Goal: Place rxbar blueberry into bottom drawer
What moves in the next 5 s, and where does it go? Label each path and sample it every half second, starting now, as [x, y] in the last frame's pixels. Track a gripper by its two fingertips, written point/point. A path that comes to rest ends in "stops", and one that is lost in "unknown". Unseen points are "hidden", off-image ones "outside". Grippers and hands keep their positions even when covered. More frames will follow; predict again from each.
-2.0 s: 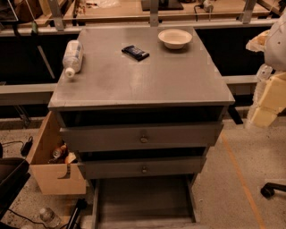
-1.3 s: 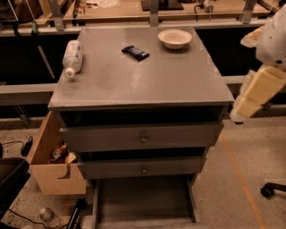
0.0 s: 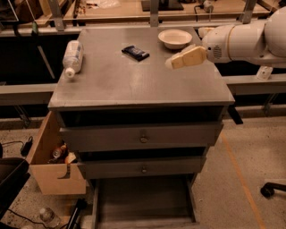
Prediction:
white gripper with cream fingers: [168, 64]/[199, 31] [156, 62]/[185, 33] [145, 60]/[171, 35] [136, 57]/[160, 35] [132, 53]/[157, 34] [130, 52]/[155, 33] [130, 55]/[155, 36] [128, 58]/[152, 39] [126, 61]/[150, 42] [125, 61]/[147, 43] [125, 58]/[143, 43]

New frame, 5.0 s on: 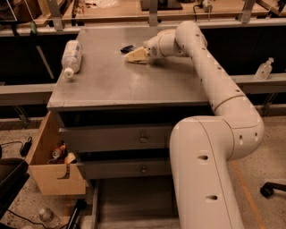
dark blue rxbar blueberry: [135, 53] [134, 52] [134, 52] [136, 50] [141, 41] [153, 23] [170, 9] [180, 4] hidden hidden [199, 84]
white gripper with cream fingers: [125, 58]/[143, 43] [128, 54]/[138, 46] [129, 52]/[136, 47] [131, 50]/[138, 44] [137, 42]/[145, 35] [148, 23]/[157, 16] [164, 10]/[172, 2] [175, 4]/[183, 0] outside outside [197, 88]/[208, 76]

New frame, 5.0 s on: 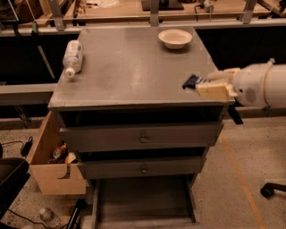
dark blue rxbar blueberry: [199, 84] [206, 124] [212, 140] [207, 154] [196, 186] [181, 198] [167, 201] [164, 199] [156, 193] [147, 192] [143, 196]
white gripper with cream fingers: [197, 88]/[208, 76] [203, 129]/[214, 118] [208, 145]/[220, 135] [202, 160]/[213, 149] [190, 193]/[198, 178] [175, 205]/[182, 189] [162, 208]/[167, 191] [159, 205]/[164, 190] [151, 198]/[155, 184] [143, 196]/[146, 184] [139, 200]/[143, 187]

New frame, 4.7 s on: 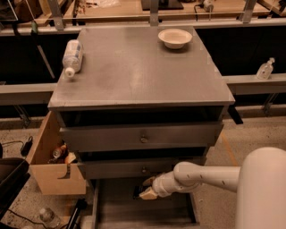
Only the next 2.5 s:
dark blue rxbar blueberry: [144, 192] [142, 198] [141, 200] [141, 200] [135, 210] [130, 221]
white gripper with cream fingers: [140, 195]/[143, 183] [138, 202]/[142, 189] [137, 204]/[141, 191] [137, 205]/[141, 192] [136, 213]/[144, 186] [136, 221]/[148, 180]

